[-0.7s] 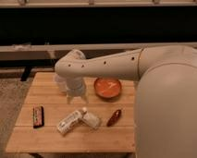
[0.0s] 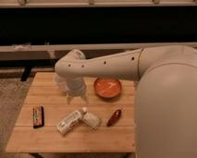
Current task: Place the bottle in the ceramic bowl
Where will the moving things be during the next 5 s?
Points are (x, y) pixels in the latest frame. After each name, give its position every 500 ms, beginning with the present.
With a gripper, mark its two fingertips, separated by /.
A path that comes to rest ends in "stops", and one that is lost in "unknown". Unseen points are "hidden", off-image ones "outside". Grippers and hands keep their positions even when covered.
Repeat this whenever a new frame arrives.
robot's right gripper: (68, 104)/(87, 102) (68, 104)/(87, 102) (67, 104)/(88, 102) (63, 106)/(92, 102) (65, 109)/(93, 104) (64, 109)/(92, 105) (63, 110)/(92, 104) (63, 111)/(91, 105) (63, 113)/(91, 105) (63, 114)/(90, 105) (63, 114)/(90, 105)

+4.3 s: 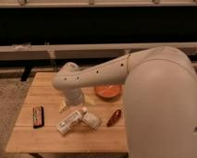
robot's right gripper: (63, 113)/(91, 105) (63, 114)/(90, 105) (63, 114)/(90, 105) (63, 115)/(89, 104) (63, 116)/(89, 104) (63, 117)/(88, 104) (63, 118)/(88, 104) (63, 119)/(88, 105) (63, 121)/(87, 105) (64, 122)/(87, 106) (64, 123)/(86, 106)

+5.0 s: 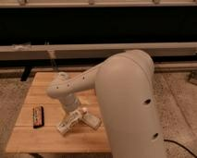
robot's right gripper: (64, 123)/(86, 106) (65, 123)/(86, 106) (65, 122)/(86, 106) (66, 122)/(86, 106) (66, 122)/(86, 106) (68, 121)/(85, 108) (68, 121)/(84, 107) (68, 121)/(84, 107) (68, 120)/(84, 107) (68, 120)/(84, 107) (65, 121)/(86, 105)

